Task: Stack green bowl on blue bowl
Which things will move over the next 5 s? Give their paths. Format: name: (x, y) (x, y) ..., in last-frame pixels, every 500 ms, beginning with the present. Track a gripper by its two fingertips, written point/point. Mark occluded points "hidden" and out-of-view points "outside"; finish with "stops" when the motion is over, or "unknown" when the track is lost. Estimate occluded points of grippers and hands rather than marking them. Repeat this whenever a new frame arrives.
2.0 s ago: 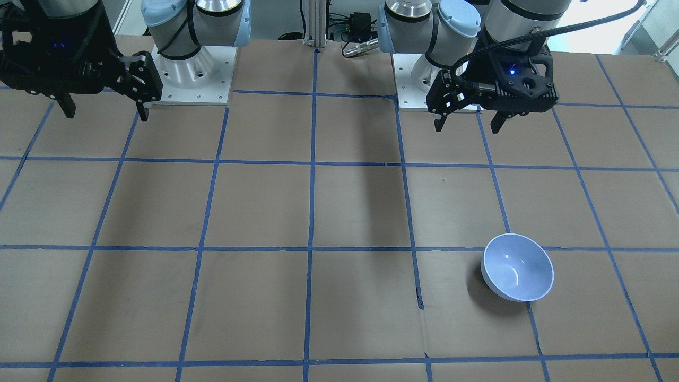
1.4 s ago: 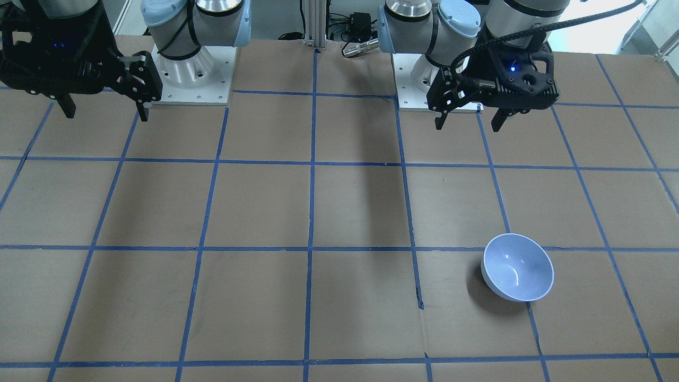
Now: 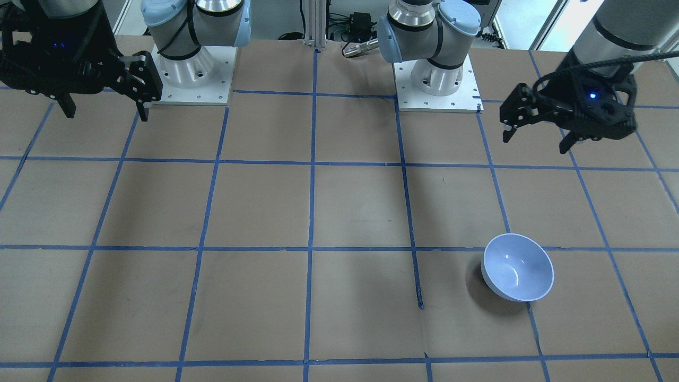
robot's left gripper: (556, 150)/(505, 140) (616, 181)/(569, 163) (672, 218)/(627, 194) outside/(671, 210) outside outside outside outside outside outside outside

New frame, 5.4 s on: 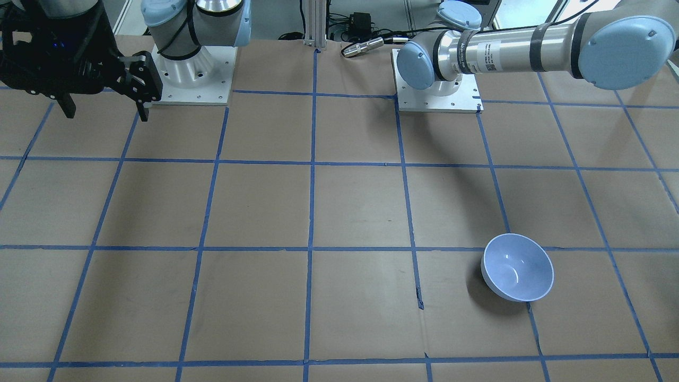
green bowl: hidden hidden hidden hidden hidden hidden hidden (569, 258) (541, 253) (534, 257) (526, 262)
robot's left gripper: outside outside outside outside outside outside (604, 244)/(604, 242) (547, 226)/(546, 224) (522, 225)/(522, 223) (519, 227)/(518, 224) (528, 237)/(518, 211)

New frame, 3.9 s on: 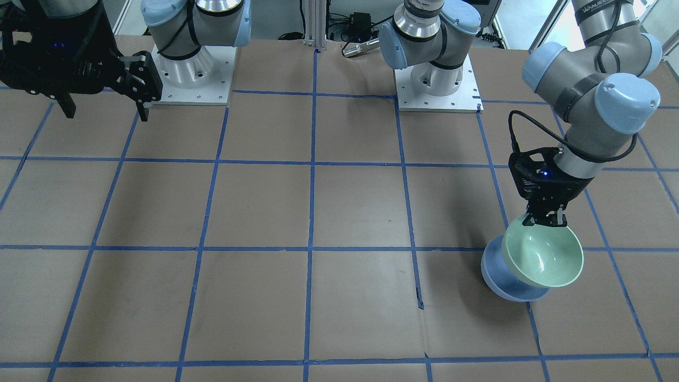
green bowl: (543, 251) (536, 256) (528, 260) (522, 264) stops
robot's left gripper: (526, 224)/(525, 222) (519, 226)/(519, 225) (524, 234)/(517, 217) (538, 239)/(517, 204) (527, 224)/(494, 189) (503, 200)/(459, 173) (483, 165)/(435, 154) (476, 135)/(427, 131) (482, 127)/(433, 126) stops

